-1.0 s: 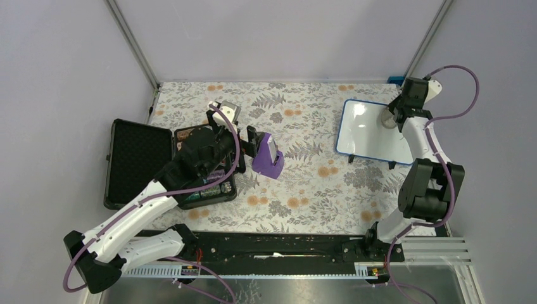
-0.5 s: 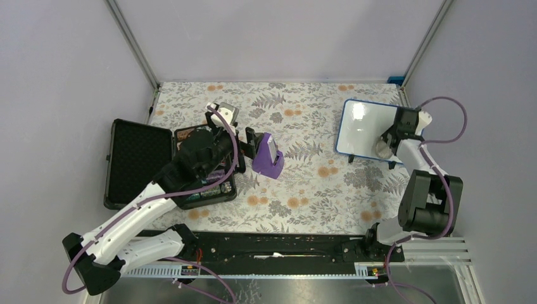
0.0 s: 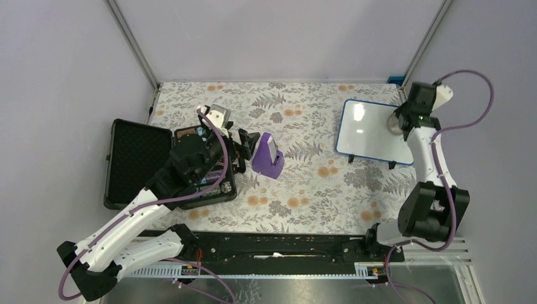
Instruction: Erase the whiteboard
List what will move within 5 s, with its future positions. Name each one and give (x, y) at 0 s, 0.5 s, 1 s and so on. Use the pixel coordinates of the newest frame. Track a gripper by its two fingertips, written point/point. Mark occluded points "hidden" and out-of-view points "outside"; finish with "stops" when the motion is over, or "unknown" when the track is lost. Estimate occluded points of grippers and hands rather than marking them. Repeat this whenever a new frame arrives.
round grey eraser pad: (395, 123) (398, 121) (392, 148) (403, 153) (402, 121) (400, 125) (394, 145) (409, 117) (406, 122) (394, 159) (403, 137)
robot's right gripper: (405, 113)/(405, 113) (409, 101)/(409, 101) (400, 137)/(400, 137) (411, 144)/(411, 144) (415, 98)/(415, 98) (412, 110)/(412, 110) (403, 135)/(403, 135) (421, 106)/(421, 106) (415, 114)/(415, 114) (401, 153)/(401, 153) (425, 101)/(425, 101)

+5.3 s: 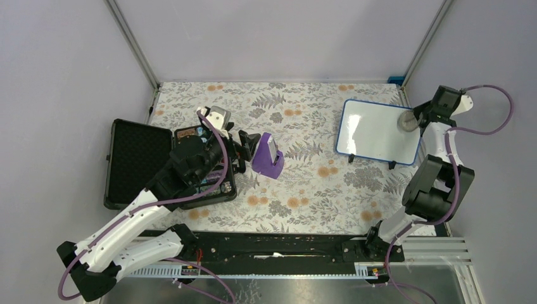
round grey eraser pad: (408, 122) (402, 144) (391, 150) (376, 139) (369, 156) (361, 125) (352, 128) (359, 157) (343, 182) (330, 191) (325, 197)
robot's left gripper: (234, 123)/(259, 134) (233, 124)/(259, 135) (233, 124)/(259, 135) (234, 124)/(260, 135) (234, 124)/(260, 135) (234, 124)/(259, 136) (236, 125)/(261, 136) (236, 125)/(261, 136) (235, 125)/(261, 136) (233, 117)/(259, 127) (226, 107)/(254, 115)
robot's right gripper: (418, 112)/(418, 112) (403, 154)/(403, 154) (411, 123)/(411, 123) (382, 130)/(382, 130) (375, 153)/(375, 153) (365, 112)/(365, 112) (356, 108)/(356, 108) (372, 159)/(372, 159) (337, 169)/(337, 169) (328, 185)/(328, 185) (317, 177)/(335, 181)

